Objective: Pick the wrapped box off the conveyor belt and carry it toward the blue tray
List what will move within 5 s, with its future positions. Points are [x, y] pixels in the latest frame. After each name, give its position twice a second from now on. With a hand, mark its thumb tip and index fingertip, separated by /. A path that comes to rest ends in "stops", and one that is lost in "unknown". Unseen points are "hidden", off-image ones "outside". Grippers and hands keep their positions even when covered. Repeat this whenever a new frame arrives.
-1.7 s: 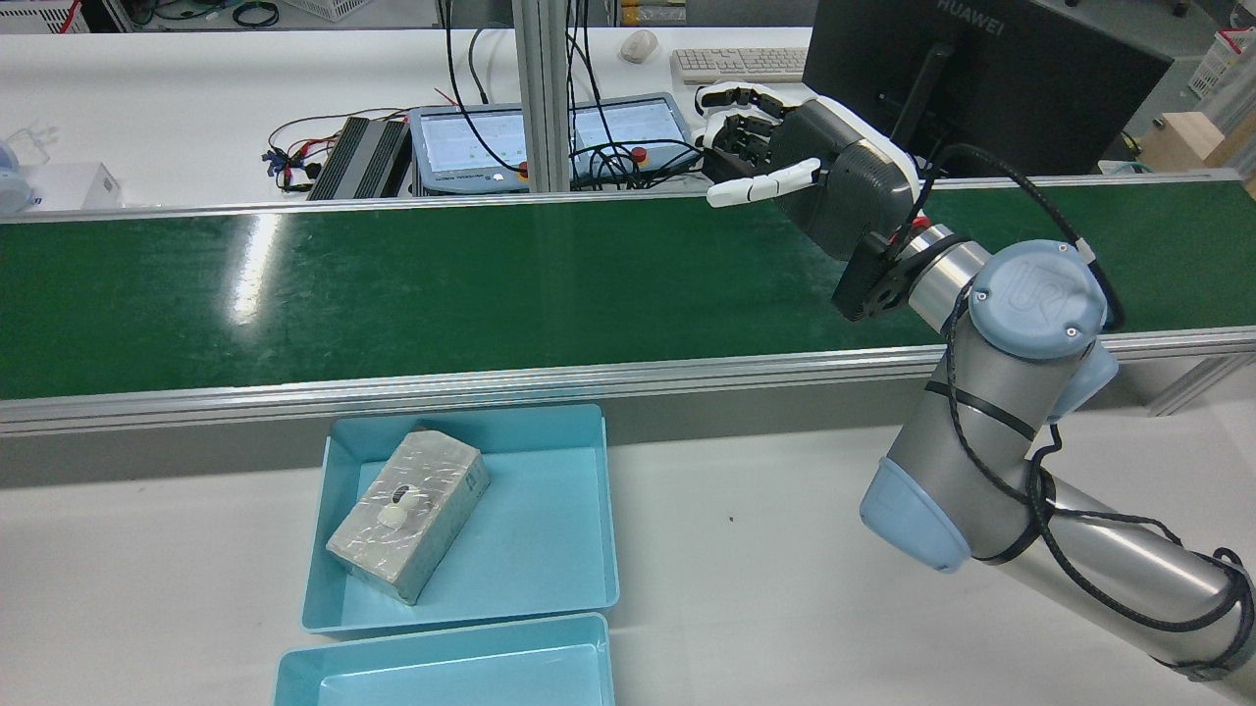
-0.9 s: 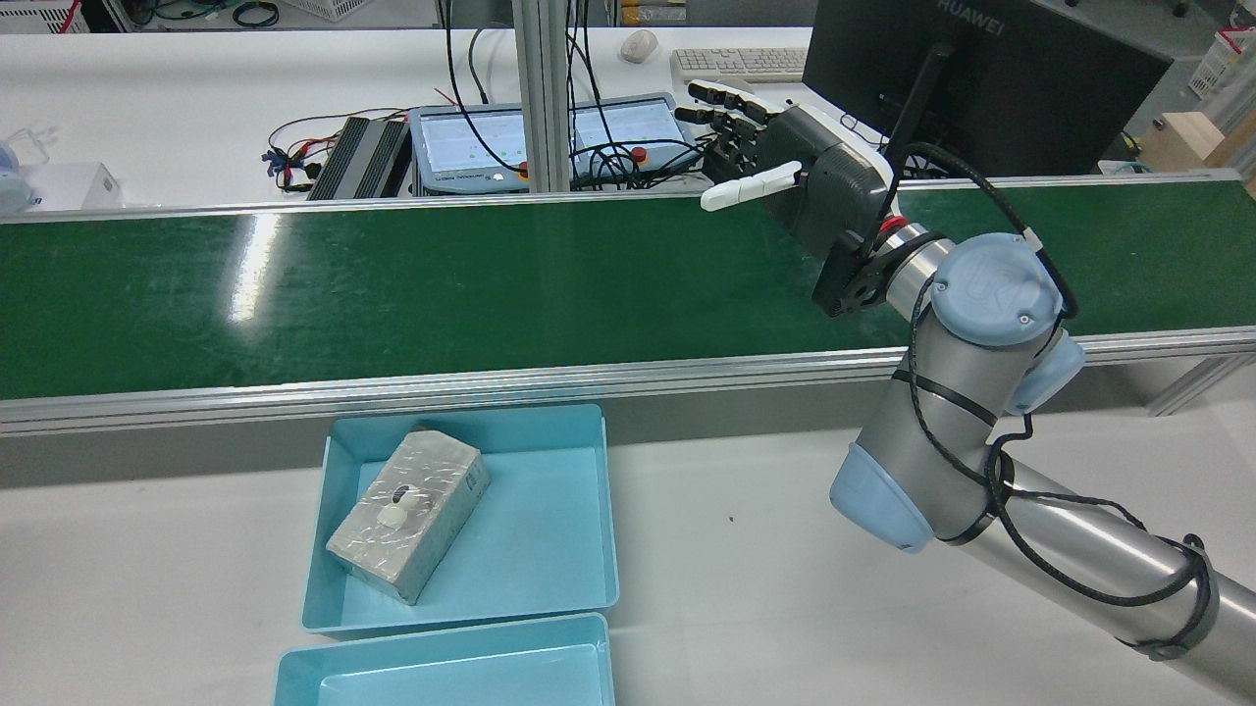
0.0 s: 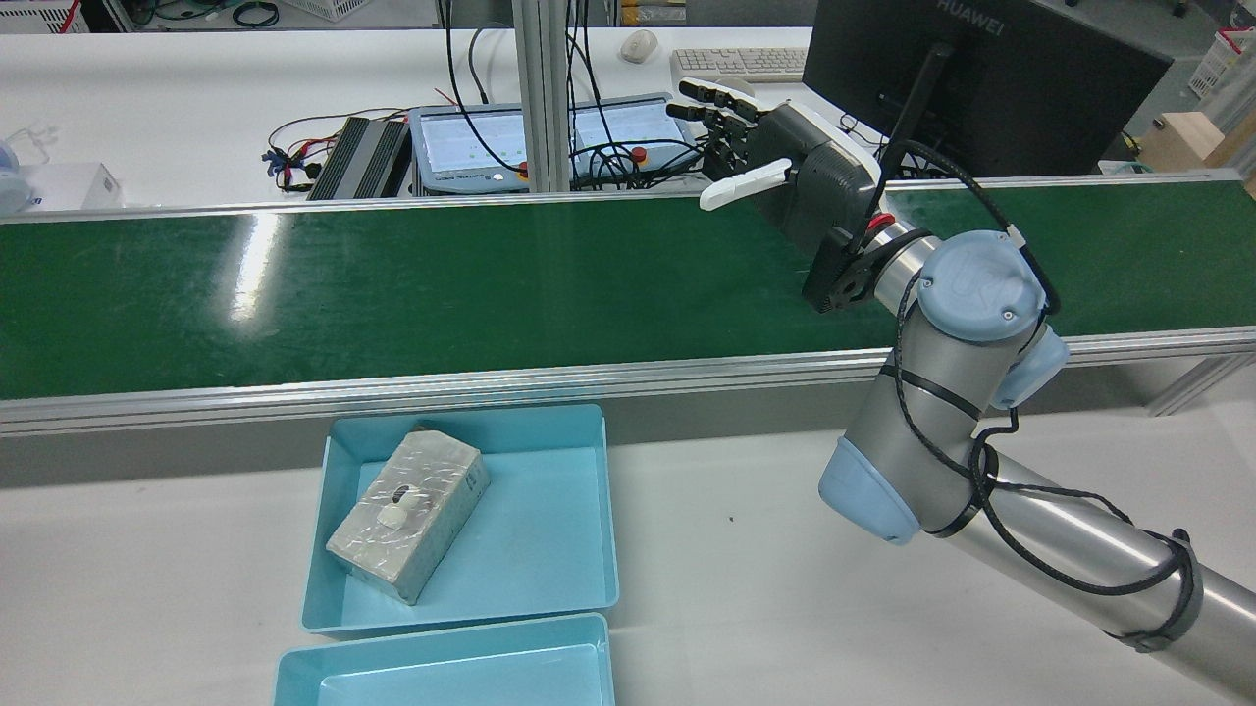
wrapped grey box: hidden hidden hidden [8, 277] [20, 269] [38, 259] [56, 249] [86, 245] [119, 242] [157, 241] [197, 238]
five-fingered robot hand: [703, 202]/[679, 84] [695, 198]/[667, 82] [700, 192]/[671, 77] [705, 186]/[674, 72] [708, 182]/[677, 69] [709, 178]/[680, 66] [711, 174]/[683, 63] [714, 167]/[688, 57] [718, 160]/[692, 50] [722, 161]/[693, 51] [722, 183]/[690, 75]

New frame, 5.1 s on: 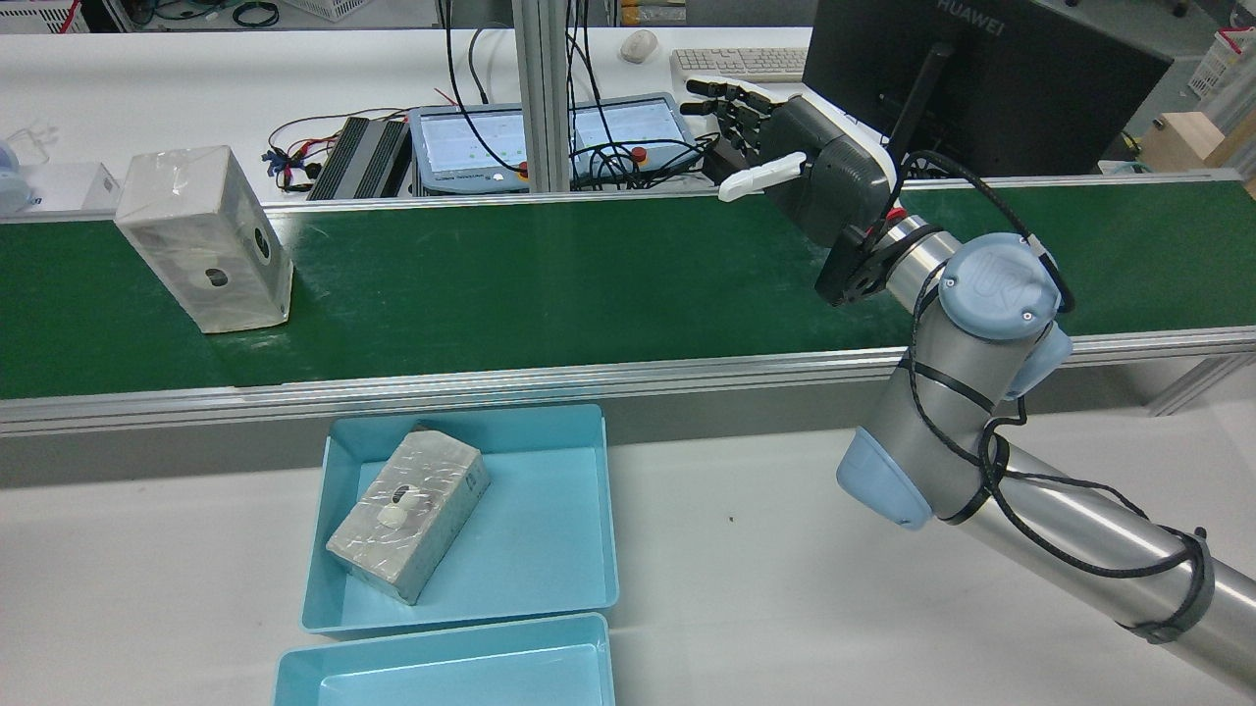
wrapped grey box: [208, 237] [246, 237] [286, 235] [324, 233] [362, 231] [399, 229] [438, 229] [477, 227] [514, 226] [552, 224] [587, 224]
five-fingered robot hand: [720, 192]/[687, 84] [720, 200]/[691, 94] [720, 198]/[691, 94] [718, 202]/[690, 100] [715, 206]/[689, 106] [713, 210]/[689, 112] [716, 211]/[686, 115] [718, 209]/[682, 118] [707, 217]/[677, 122] [707, 219]/[676, 124] [703, 226]/[675, 129]

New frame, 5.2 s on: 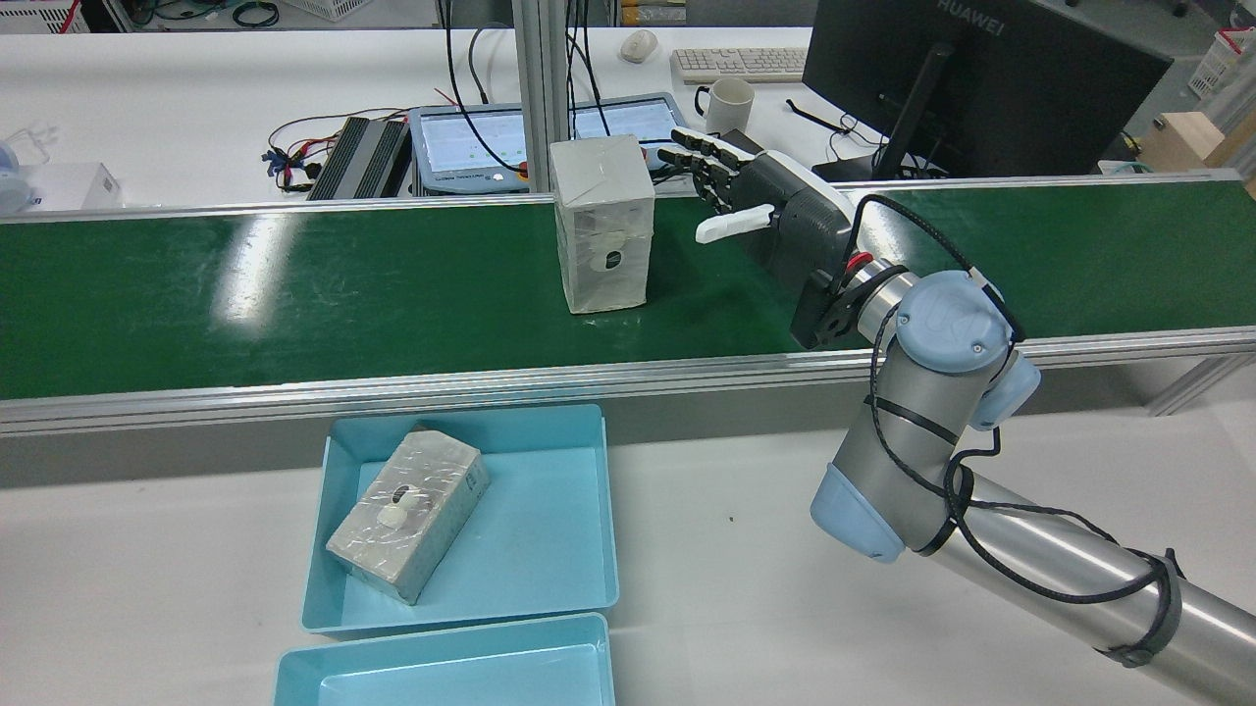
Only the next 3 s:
wrapped grey box: [603, 224] [630, 223] [654, 222] [660, 214] [687, 143] [608, 264] [529, 384]
five-fingered robot hand: [697, 233]/[673, 133] [685, 246]/[667, 151] [672, 261]/[659, 168] [657, 269]/[650, 158] [693, 141]/[664, 64] [617, 263]/[586, 179] [540, 384]/[507, 295]

